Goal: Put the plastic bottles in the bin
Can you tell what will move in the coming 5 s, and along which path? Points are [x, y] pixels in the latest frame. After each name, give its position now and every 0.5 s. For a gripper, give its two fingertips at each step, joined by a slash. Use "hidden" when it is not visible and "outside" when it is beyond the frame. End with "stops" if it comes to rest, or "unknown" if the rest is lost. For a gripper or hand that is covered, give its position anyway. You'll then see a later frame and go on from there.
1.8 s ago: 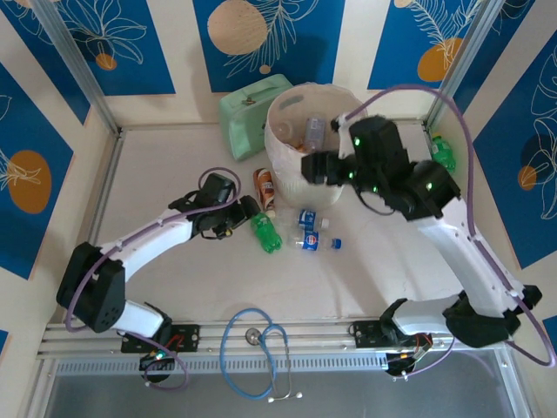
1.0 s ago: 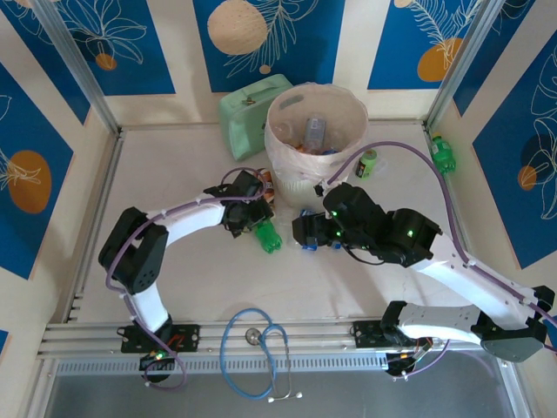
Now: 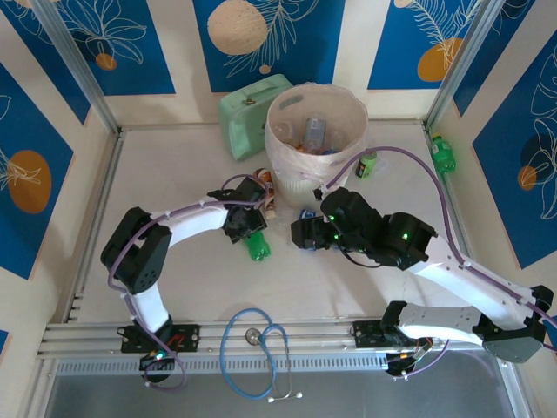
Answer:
green bottle with yellow cap: [253, 239] [253, 218] [260, 209] [267, 199] [272, 191] [300, 155] [327, 108] [335, 93] [332, 113] [329, 137] [332, 133]
robot's left gripper: [243, 235]/[259, 228] [244, 212]/[260, 203] [258, 196]/[270, 185] [269, 189]/[278, 178] [268, 190]/[282, 172] [231, 161]/[253, 150] [224, 189]/[249, 180] [223, 194]/[247, 186] [215, 205]/[238, 193] [218, 208]/[243, 194] [238, 187]/[260, 175]
robot's right gripper: [297, 228]/[321, 223] [272, 235]/[299, 231] [265, 224]/[286, 227] [265, 214]/[279, 219] [267, 214]/[279, 219] [279, 197]/[294, 199] [315, 136]/[334, 139] [321, 117]/[341, 120] [328, 119]/[354, 124] [319, 128]/[347, 130] [312, 189]/[338, 187]

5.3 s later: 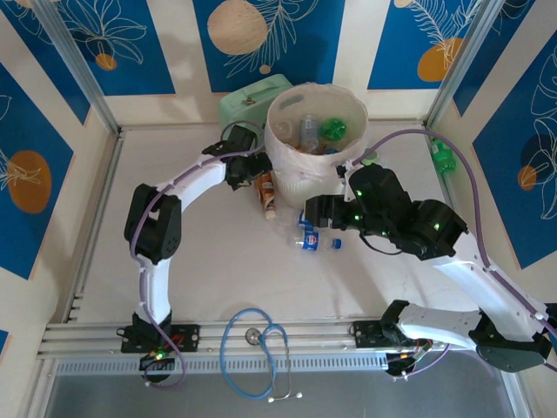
brown coffee bottle: [265, 192] [262, 194] [258, 196] [249, 205] [240, 180] [242, 177] [246, 176] [250, 174] [255, 168] [270, 156] [288, 143]
robot's left gripper: [244, 181]/[266, 169] [246, 183]/[268, 171] [247, 190]/[263, 181] [239, 197]/[253, 190] [227, 162]/[238, 152] [234, 162]/[241, 149] [241, 163]/[246, 151] [245, 163]/[248, 149] [238, 161]/[249, 141] [208, 156]/[228, 141] [217, 185]/[239, 171]
robot's right gripper: [310, 206]/[335, 204] [307, 208]/[333, 206] [306, 209]/[331, 207] [303, 209]/[328, 207] [278, 200]/[303, 198] [251, 206]/[272, 204] [249, 207]/[268, 206] [251, 206]/[262, 206] [256, 206]/[265, 205] [295, 153]/[305, 155] [312, 124]/[320, 129]

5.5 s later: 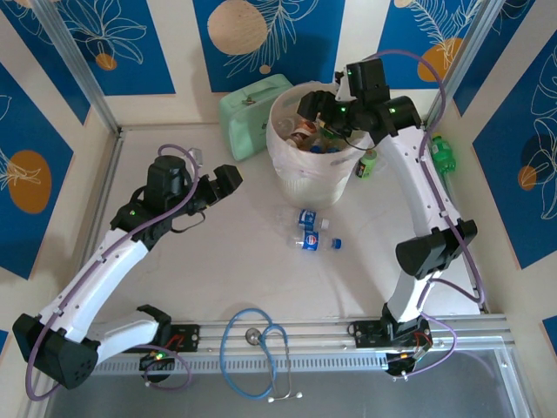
clear Pepsi bottle with blue cap: [313, 241] [313, 241] [313, 241] [312, 241] [306, 242] [300, 242] [297, 242] [297, 242] [291, 242] stops
robot's left gripper: [219, 190]/[241, 176] [221, 191]/[241, 176] [231, 203]/[249, 188] [232, 209]/[249, 194] [234, 212]/[250, 197] stops
robot's right gripper: [302, 112]/[322, 123] [300, 157]/[323, 159] [322, 229]/[344, 237] [330, 225]/[349, 237] [329, 229]/[345, 241] [319, 233]/[333, 243] [299, 257]/[318, 263] [303, 243]/[328, 246] [290, 250]/[313, 249] [285, 261]/[306, 256] [290, 267]/[305, 263]

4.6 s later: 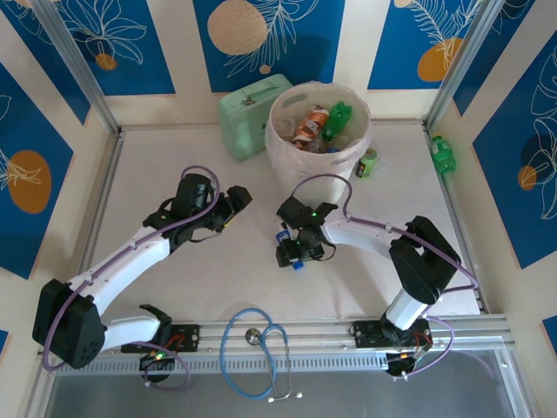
clear Pepsi bottle with blue cap: [287, 243] [287, 244] [282, 235] [288, 176] [306, 106] [296, 108] [287, 121] stops
robot's left gripper: [235, 214]/[251, 199] [235, 216]/[250, 201] [235, 216]/[250, 201] [228, 201]/[246, 188] [229, 201]/[247, 189] [230, 206]/[248, 193] [231, 207]/[251, 192] [247, 219]/[264, 202] [257, 225]/[272, 208] [246, 229]/[262, 212] [244, 229]/[261, 213]
robot's right gripper: [286, 262]/[305, 258] [291, 268]/[304, 264] [292, 266]/[300, 263] [280, 213]/[289, 211] [306, 122]/[315, 123] [297, 127]/[313, 128] [295, 131]/[317, 132] [313, 201]/[335, 198] [323, 233]/[342, 236] [323, 221]/[337, 230] [321, 220]/[332, 229]

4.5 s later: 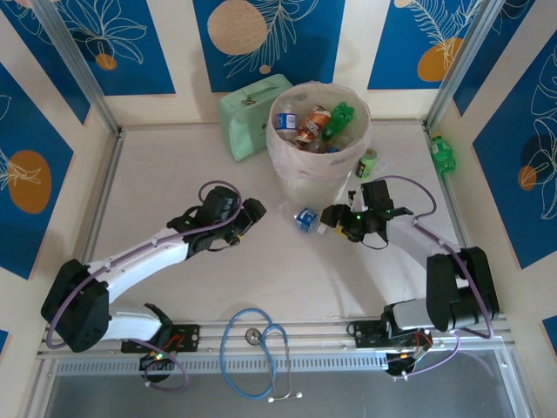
clear Pepsi bottle with blue cap: [287, 123] [287, 123] [287, 123] [287, 123] [287, 122] [285, 115] [285, 111] stops
clear water bottle with white cap: [302, 218] [302, 218] [301, 218] [290, 223] [274, 227] [265, 227] [265, 229] [264, 208] [301, 126] [313, 114] [317, 124]
robot's left gripper: [246, 229]/[262, 212] [244, 229]/[261, 213] [243, 227]/[260, 211] [239, 227]/[256, 211] [230, 227]/[246, 210] [209, 227]/[224, 208] [203, 236]/[219, 217] [199, 222]/[218, 204] [204, 207]/[226, 192] stops
robot's right gripper: [323, 221]/[337, 230] [321, 220]/[332, 229] [327, 222]/[333, 227] [307, 240]/[314, 244] [277, 239]/[302, 241] [254, 230]/[283, 227] [260, 234]/[277, 231] [246, 229]/[266, 223] [294, 116]/[316, 120] [308, 114]/[325, 124] [308, 106]/[328, 122]

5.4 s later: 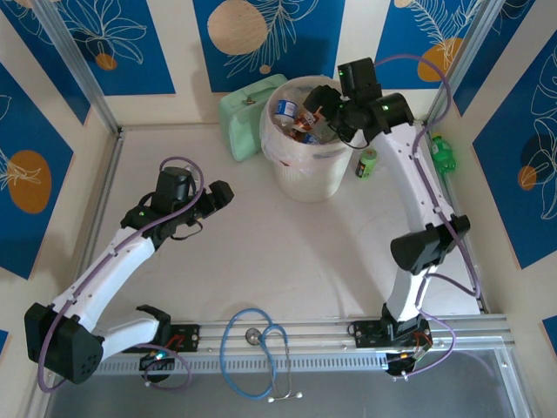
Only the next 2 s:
robot's left gripper: [205, 207]/[228, 193] [179, 187]/[210, 176] [151, 213]/[183, 210] [145, 208]/[176, 202] [157, 200]/[188, 199]
robot's right gripper: [312, 106]/[336, 125] [354, 175]/[388, 186] [384, 230]/[416, 240] [367, 207]/[397, 212] [355, 194]/[383, 194]

